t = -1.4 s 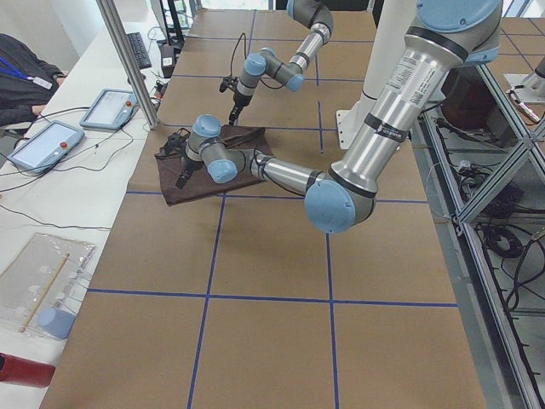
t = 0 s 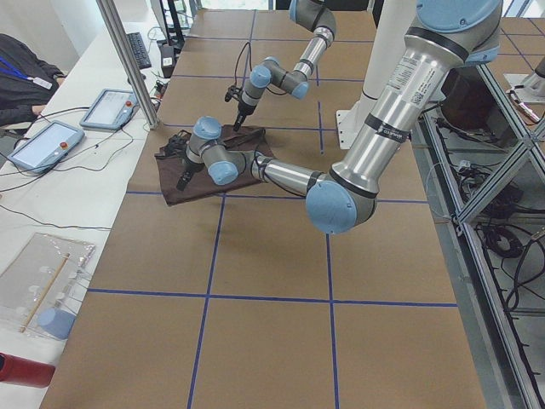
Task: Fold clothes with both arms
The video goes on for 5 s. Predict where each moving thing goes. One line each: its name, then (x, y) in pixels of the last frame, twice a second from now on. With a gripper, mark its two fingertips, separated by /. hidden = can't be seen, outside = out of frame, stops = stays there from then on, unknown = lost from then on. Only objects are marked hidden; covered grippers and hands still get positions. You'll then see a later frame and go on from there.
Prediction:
dark brown shirt: (214, 164) (215, 162) (217, 161) (219, 160) (245, 140) (268, 122) stops
robot's right gripper: (235, 130)/(239, 124) (236, 130)/(239, 124) (237, 127)/(237, 127) (241, 122)/(241, 122) (272, 103)/(272, 103) (295, 94)/(295, 94) (300, 100)/(300, 93) (311, 106)/(307, 94) (316, 107)/(312, 99) (317, 106)/(315, 102) (315, 104)/(315, 104)

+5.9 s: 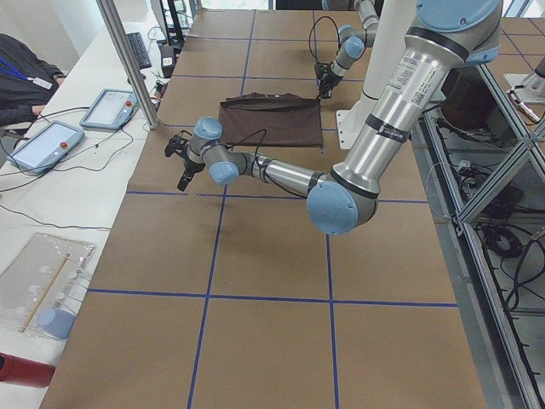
robot's left gripper: (182, 190)/(192, 173) (182, 190)/(192, 173) (182, 190)/(192, 173) (182, 189)/(192, 173) (182, 189)/(192, 173) (182, 190)/(192, 173) (182, 189)/(192, 173) (183, 187)/(194, 171) (203, 175)/(211, 156) (255, 150)/(258, 130) (296, 141)/(292, 125)
robot's right gripper: (317, 100)/(317, 100) (321, 103)/(320, 99) (316, 102)/(312, 90) (304, 107)/(299, 95) (303, 109)/(298, 95) (303, 106)/(298, 92) (298, 100)/(293, 86) (297, 94)/(293, 80) (295, 94)/(292, 83) (294, 90)/(295, 84) (294, 89)/(296, 84)

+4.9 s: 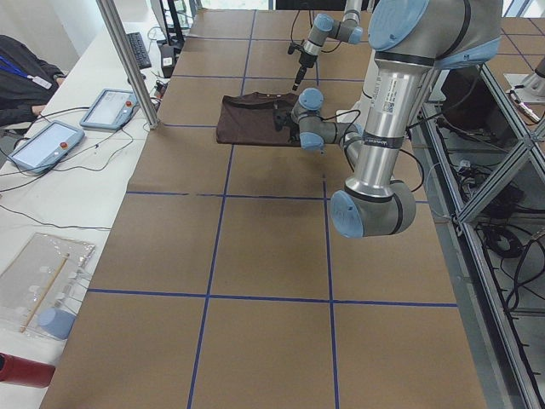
robot's left gripper: (291, 142)/(288, 124) (310, 140)/(307, 131) (315, 145)/(312, 137) (319, 147)/(317, 138) (321, 144)/(318, 137) (319, 141)/(319, 140) stops
robot's right gripper: (294, 89)/(296, 84) (293, 89)/(296, 84) (293, 89)/(296, 84) (293, 89)/(296, 84) (293, 89)/(296, 84) (293, 89)/(296, 84) (299, 95)/(304, 88) (309, 101)/(314, 95) (310, 104)/(314, 97) stops

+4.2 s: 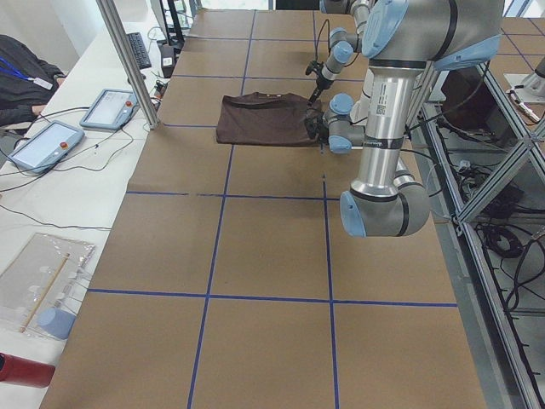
dark brown shirt: (271, 121) (271, 121) (271, 121) (271, 121) (271, 121) (271, 121) (271, 121) (271, 121) (272, 121) (281, 120) (289, 120)
robot's left gripper: (320, 139)/(319, 138) (320, 138)/(319, 137) (320, 138)/(320, 137) (320, 138)/(320, 137) (320, 138)/(320, 138) (320, 138)/(320, 138) (320, 138)/(320, 138) (320, 138)/(320, 138) (320, 137)/(320, 136) (327, 117)/(327, 117) (339, 100)/(339, 100)
robot's right gripper: (309, 105)/(314, 98) (309, 105)/(314, 98) (309, 105)/(313, 99) (308, 104)/(312, 99) (308, 105)/(313, 99) (309, 105)/(313, 98) (309, 105)/(313, 99) (309, 104)/(312, 100) (311, 102)/(311, 102) (312, 92)/(312, 91) (317, 77)/(318, 76)

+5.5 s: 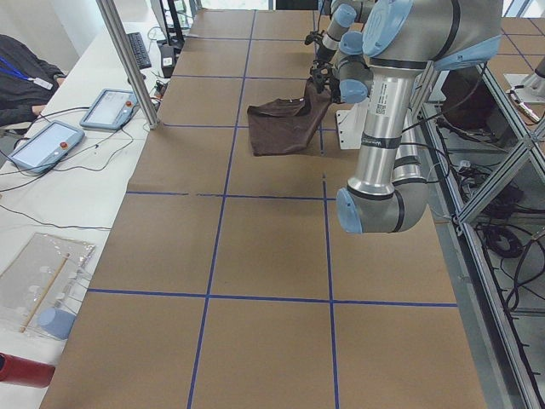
dark brown shirt: (288, 122) (284, 124) (280, 126) (277, 128) stops
robot's left gripper: (327, 102)/(327, 102) (304, 114)/(304, 113) (287, 127)/(286, 126) (275, 142)/(274, 141) (273, 146)/(273, 140) (282, 143)/(281, 126) (292, 147)/(291, 131) (288, 148)/(287, 133) (279, 148)/(277, 132) (260, 149)/(258, 134) (243, 152)/(243, 137)
robot's right gripper: (306, 82)/(307, 82) (285, 85)/(285, 85) (269, 98)/(269, 97) (261, 104)/(262, 104) (260, 106)/(262, 103) (263, 101)/(267, 91) (264, 94)/(267, 84) stops

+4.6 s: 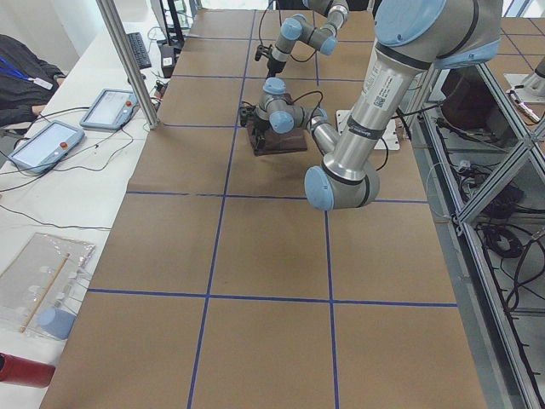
robot's left gripper: (254, 151)/(252, 136) (242, 150)/(243, 134) stops
robot's right gripper: (264, 93)/(267, 83) (267, 95)/(270, 85) (274, 105)/(275, 94) (272, 107)/(273, 100) (272, 108)/(273, 101) (271, 108)/(272, 101) (269, 108)/(270, 100) (274, 111)/(275, 104) (274, 112)/(274, 105) (263, 107)/(265, 100) (243, 102)/(245, 95)

